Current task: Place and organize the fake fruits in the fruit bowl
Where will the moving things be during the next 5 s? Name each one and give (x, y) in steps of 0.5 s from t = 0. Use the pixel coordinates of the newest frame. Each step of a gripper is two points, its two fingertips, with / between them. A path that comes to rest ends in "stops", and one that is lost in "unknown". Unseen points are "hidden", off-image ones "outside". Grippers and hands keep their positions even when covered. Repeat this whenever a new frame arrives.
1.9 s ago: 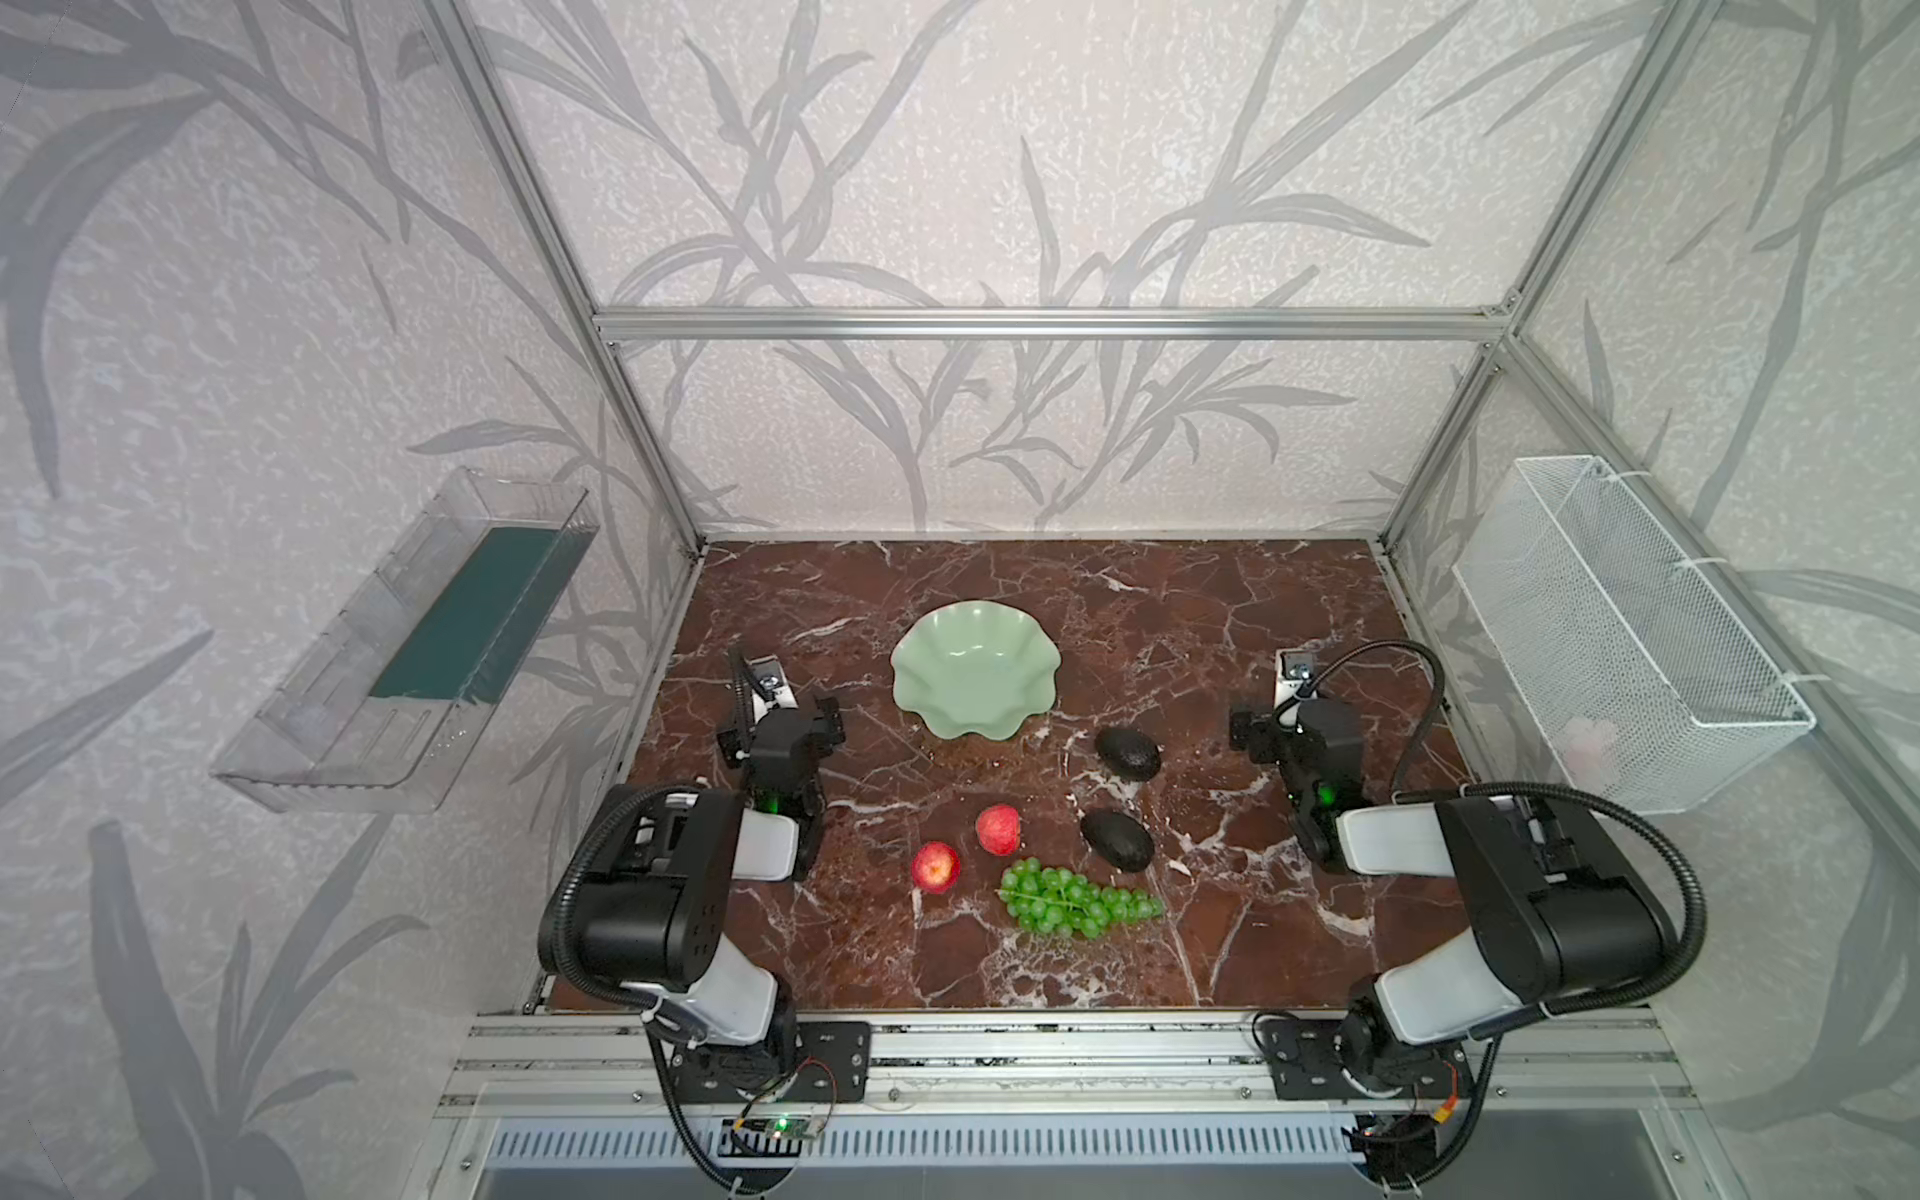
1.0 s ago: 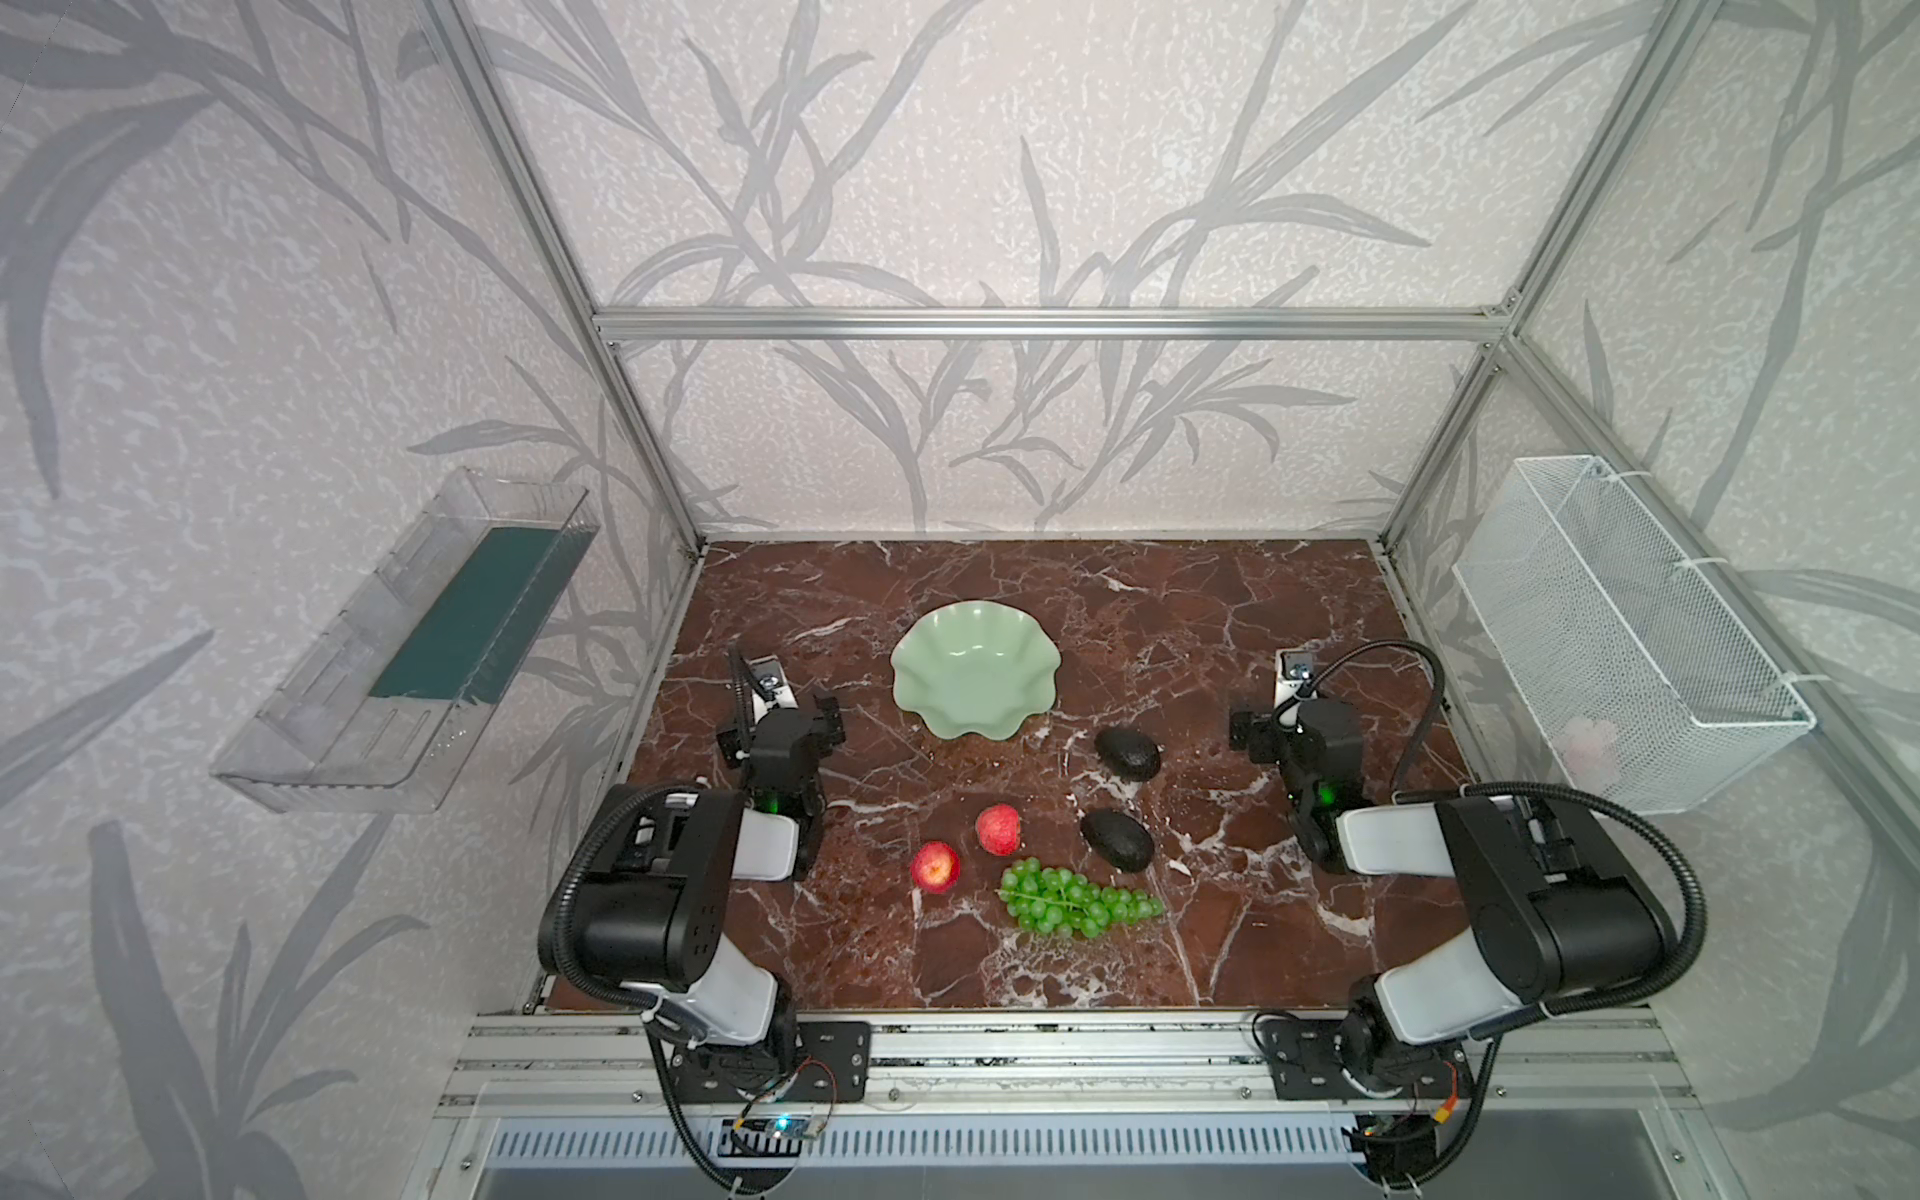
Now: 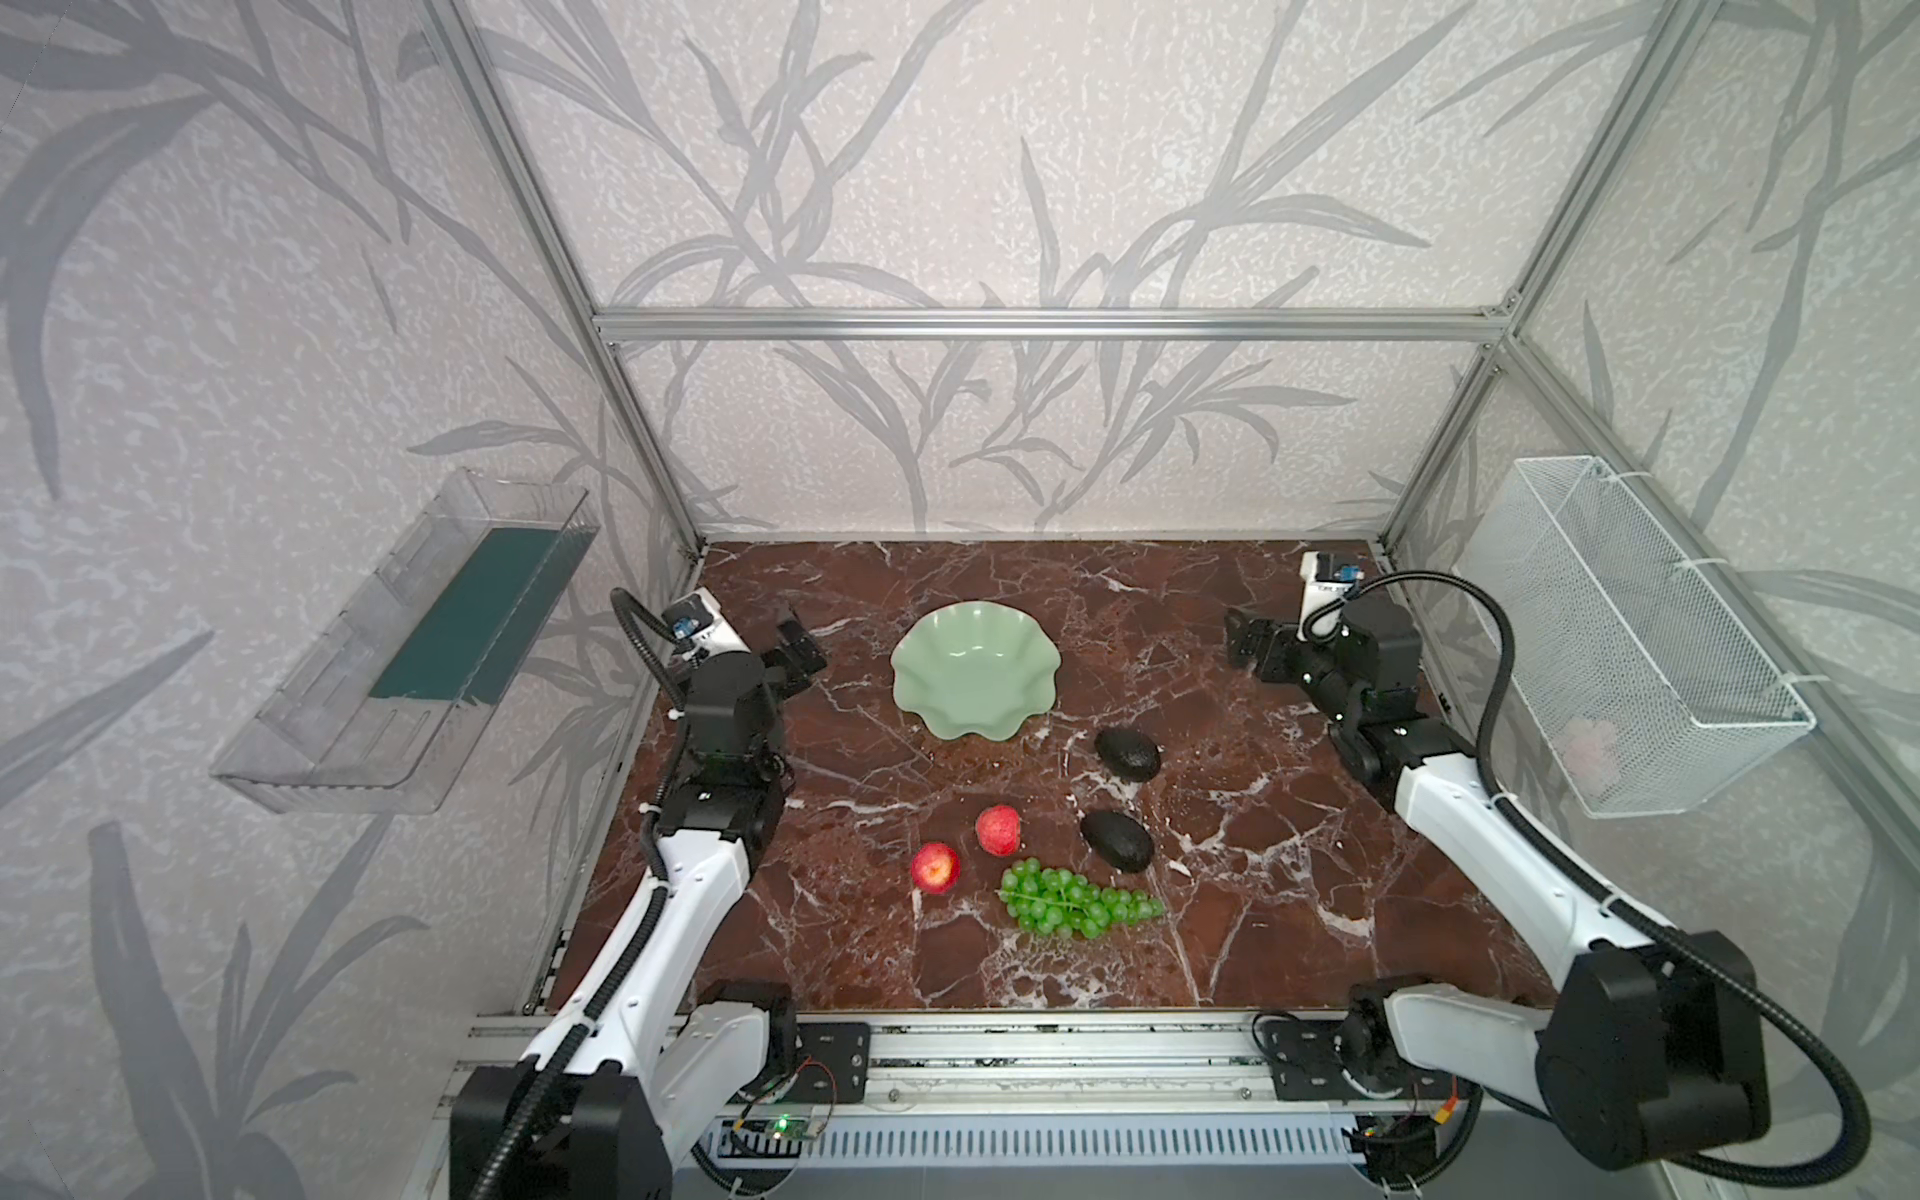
dark avocado: (1128, 750) (1128, 750) (1128, 750) (1131, 732) (1020, 639) (977, 659) stops
red-yellow apple: (936, 867) (936, 867) (936, 867) (936, 867) (936, 867) (936, 867) (936, 867) (936, 867) (936, 867) (924, 870) (906, 717)
robot's left gripper: (713, 643)/(787, 606) (730, 674)/(801, 636) (739, 685)/(809, 647) (739, 698)/(809, 659) (733, 723)/(803, 681) (758, 760)/(826, 719) (816, 790)/(880, 757) (874, 857)/(943, 838) (894, 864)/(957, 849) (901, 862)/(942, 852) (889, 701)/(930, 692)
robot's right gripper: (1225, 611)/(1296, 614) (1124, 735)/(1184, 707) (1102, 759)/(1148, 732) (1112, 737)/(1148, 720) (1001, 642)/(1036, 622) (959, 662)/(992, 643) (952, 670)/(996, 645) (1042, 618)/(1109, 600) (1078, 684)/(1145, 670) (1089, 677)/(1156, 665) (1102, 674)/(1169, 663)

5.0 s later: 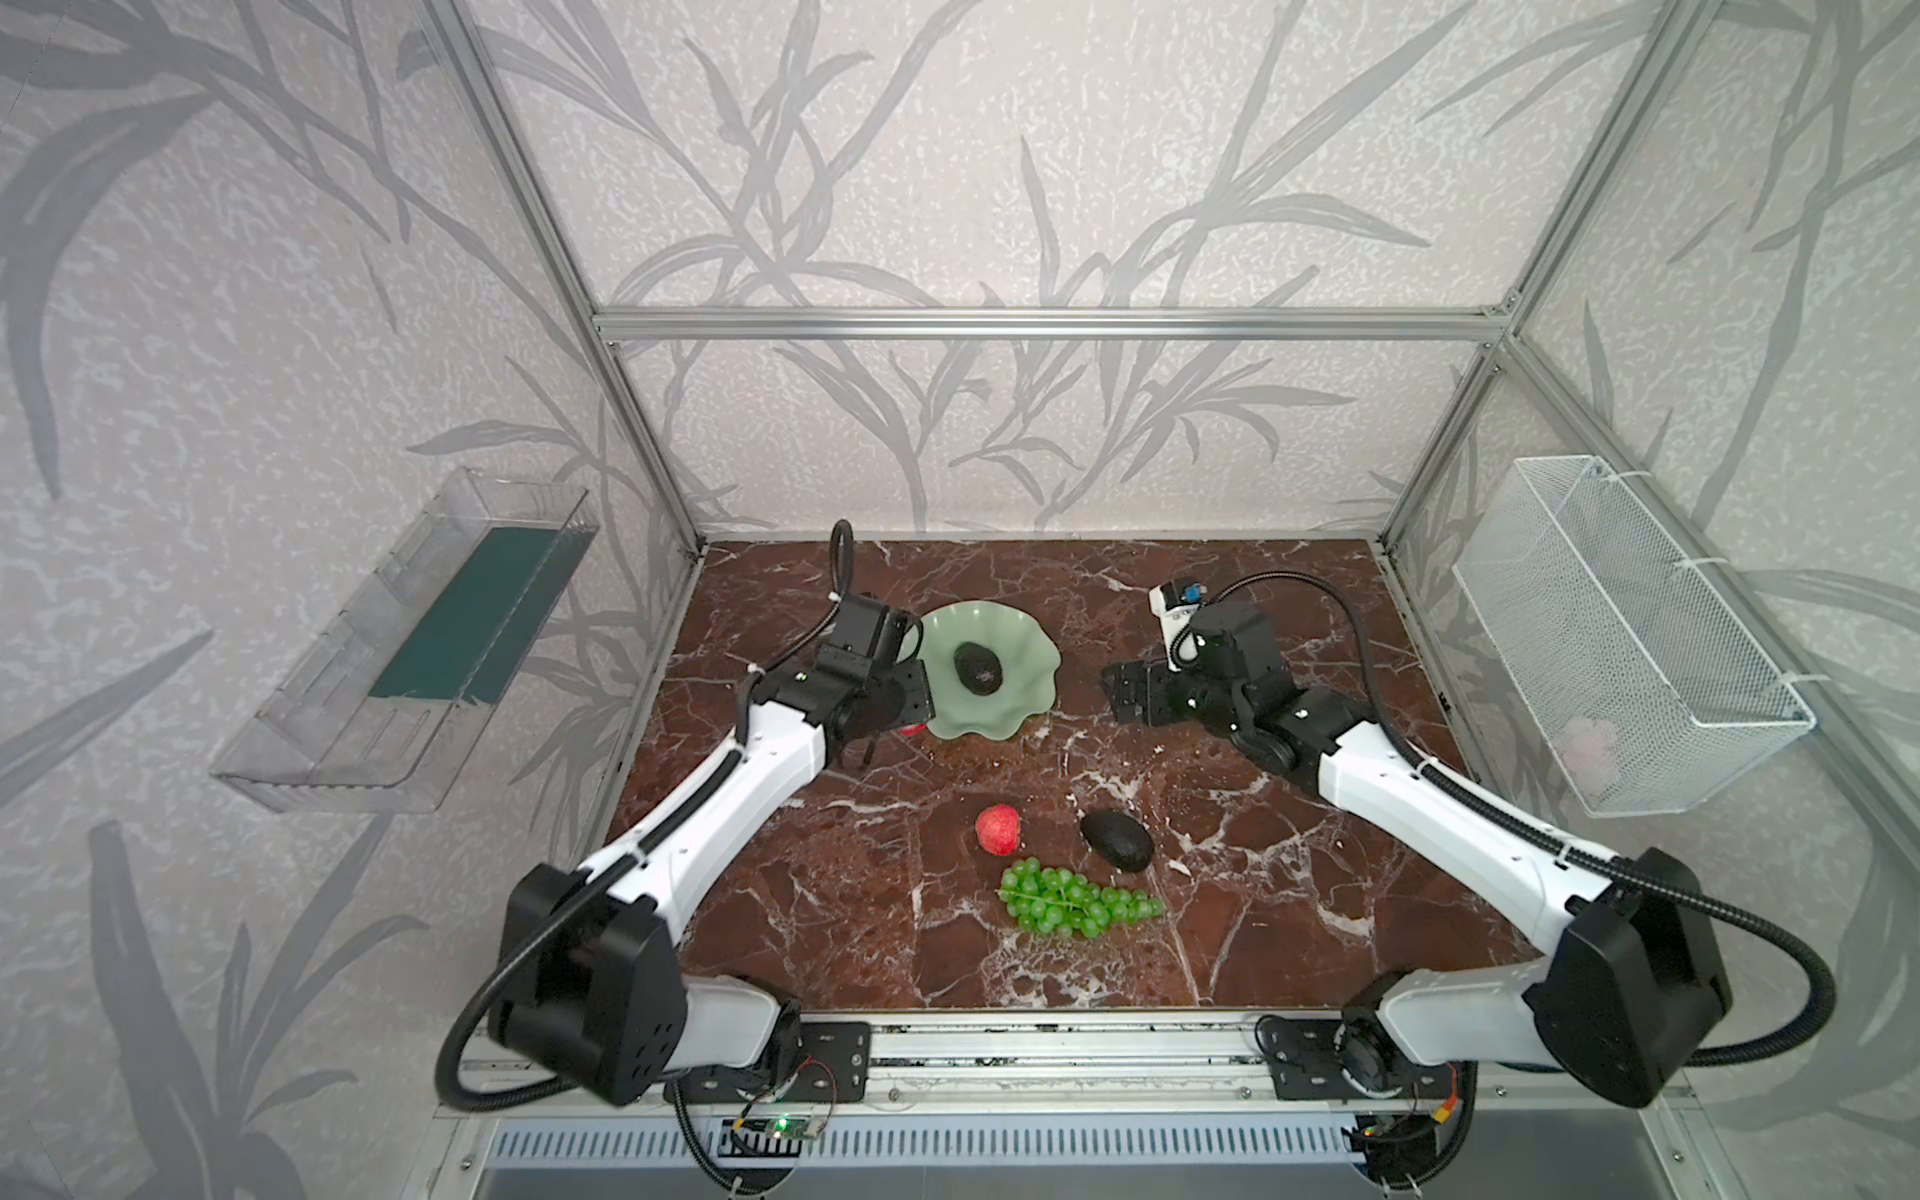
dark avocado: (1116, 837) (1116, 837) (1116, 837) (1116, 837) (1116, 837) (1087, 758) (1030, 711) (993, 693) stops
red-yellow apple: (906, 717) (921, 712) (936, 708) (945, 703) (947, 707) (948, 708) (948, 708) (948, 708) (942, 702) stops
robot's left gripper: (889, 701)/(930, 692) (908, 662)/(945, 657) (909, 677)/(953, 672) (898, 639)/(956, 628) (794, 647)/(870, 620) (745, 708)/(820, 670) (732, 734)/(805, 690) (742, 748)/(813, 703) (771, 751)/(837, 711) (865, 780)/(928, 758) (937, 820)/(1003, 812)
robot's right gripper: (1102, 674)/(1169, 663) (1110, 695)/(1176, 684) (1112, 736)/(1176, 724) (1097, 828)/(1159, 802) (1102, 857)/(1151, 834) (1085, 784)/(1125, 765) (989, 686)/(1025, 663) (986, 696)/(1018, 671) (978, 703)/(1021, 667) (1067, 650)/(1132, 631) (1121, 703)/(1186, 694)

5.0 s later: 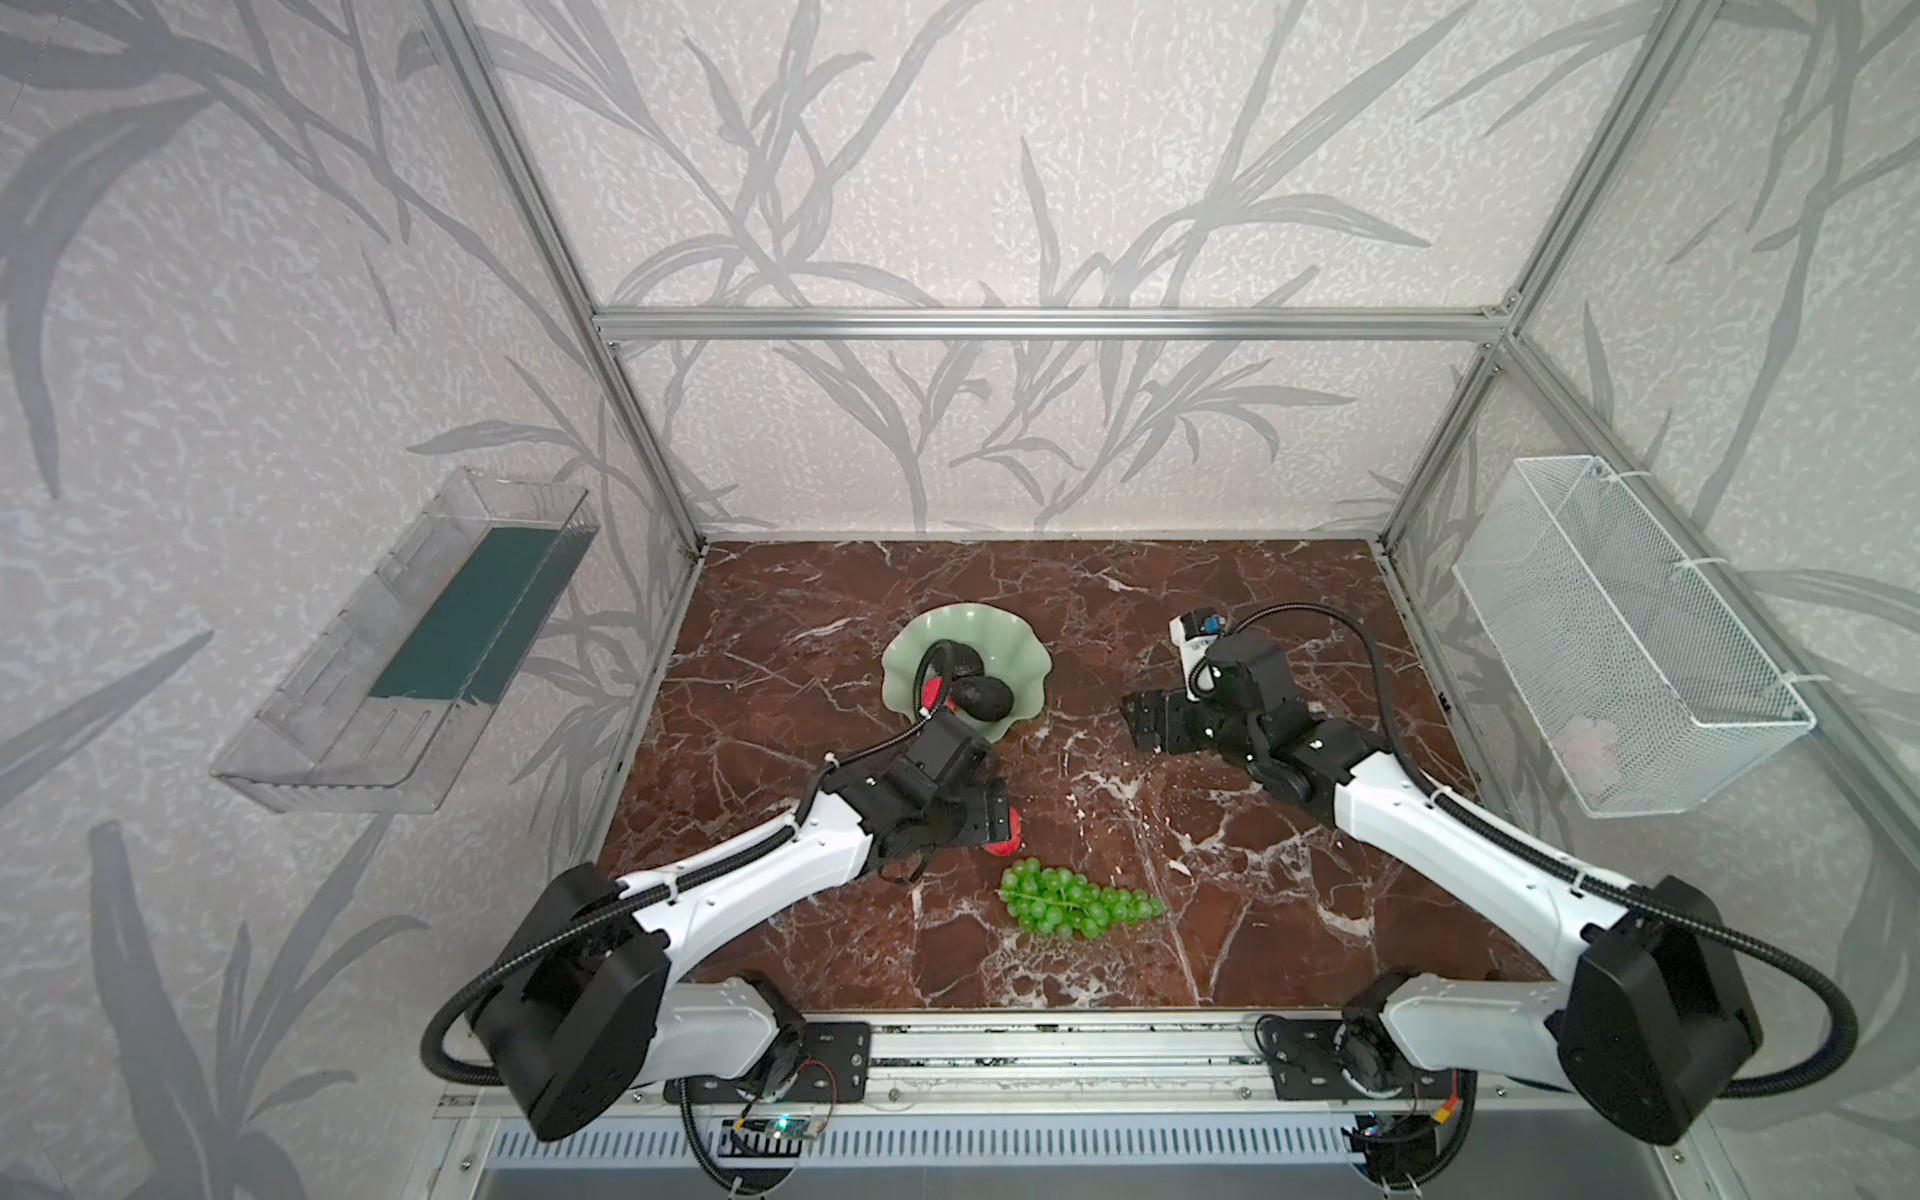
red round fruit: (999, 828) (999, 831) hidden hidden hidden (994, 651) stops
robot's left gripper: (940, 819)/(1007, 811) (967, 819)/(1021, 815) (966, 784)/(1009, 782) (953, 641)/(994, 637) (977, 626)/(1014, 623) (971, 641)/(1019, 636) (931, 599)/(992, 588) (784, 651)/(861, 624) (750, 668)/(829, 636) stops
robot's right gripper: (1122, 703)/(1187, 694) (1131, 710)/(1197, 702) (1131, 708)/(1196, 701) (1132, 710)/(1197, 702) (1134, 717)/(1200, 710) (1134, 719)/(1199, 712) (1095, 795)/(1151, 765) (1041, 902)/(1072, 836) (1025, 930)/(1049, 865) (1019, 910)/(1034, 871) (1011, 883)/(1020, 862)

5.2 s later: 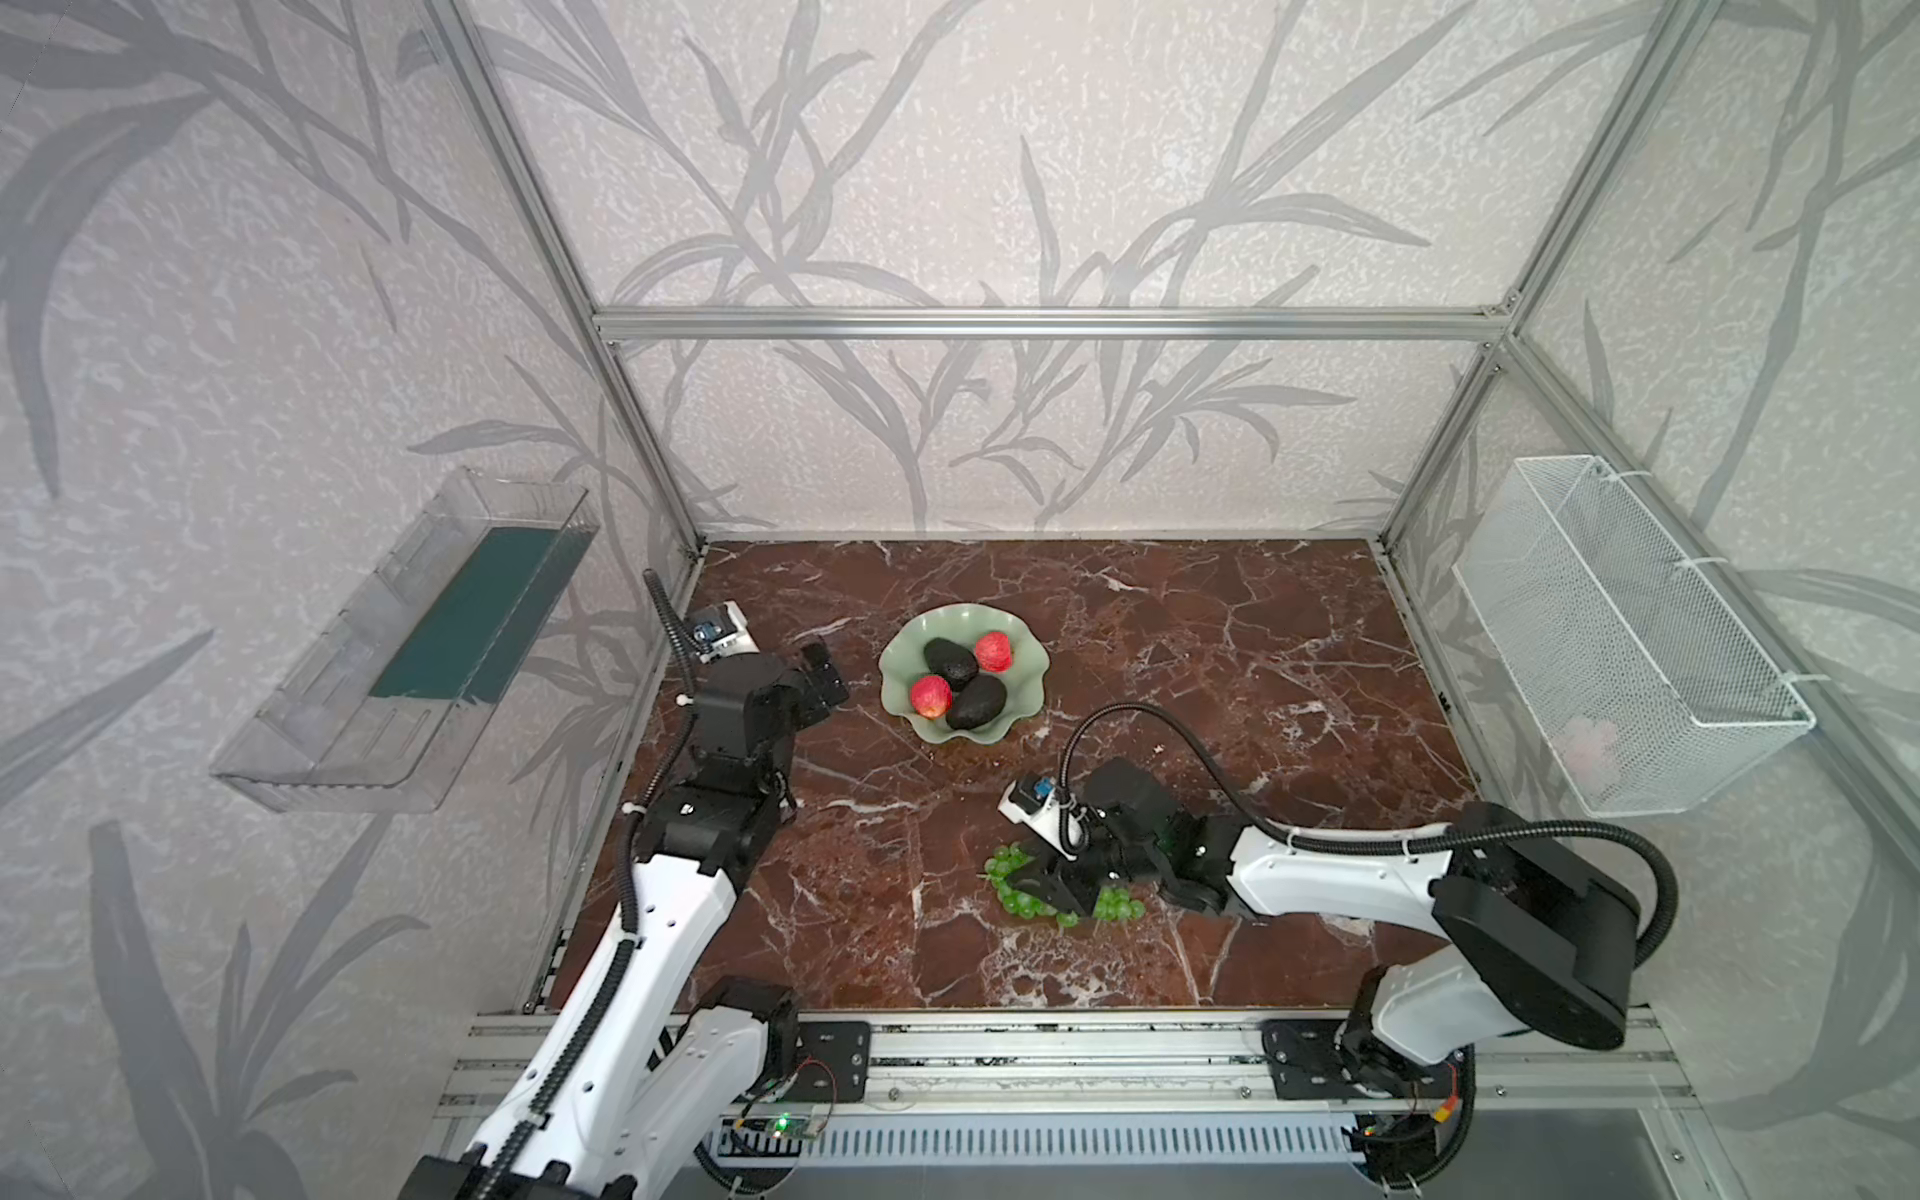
green grape bunch: (1056, 888) (1055, 884) (1050, 872) (1029, 804) (992, 700) (978, 675) stops
robot's left gripper: (740, 675)/(819, 641) (739, 679)/(818, 644) (736, 680)/(815, 645) (733, 679)/(812, 643) (729, 684)/(807, 647) (726, 687)/(804, 649) (718, 694)/(795, 654) (711, 700)/(787, 658) (726, 752)/(804, 724) (734, 726)/(811, 708) (738, 711)/(813, 693)
robot's right gripper: (1007, 884)/(1021, 852) (1013, 909)/(1037, 856) (1015, 888)/(1027, 864) (998, 811)/(1012, 790) (945, 673)/(963, 655) (937, 675)/(963, 651) (922, 670)/(967, 631) (1004, 674)/(1057, 643) (1206, 687)/(1284, 679) (1257, 723)/(1335, 724) (1234, 703)/(1309, 697)

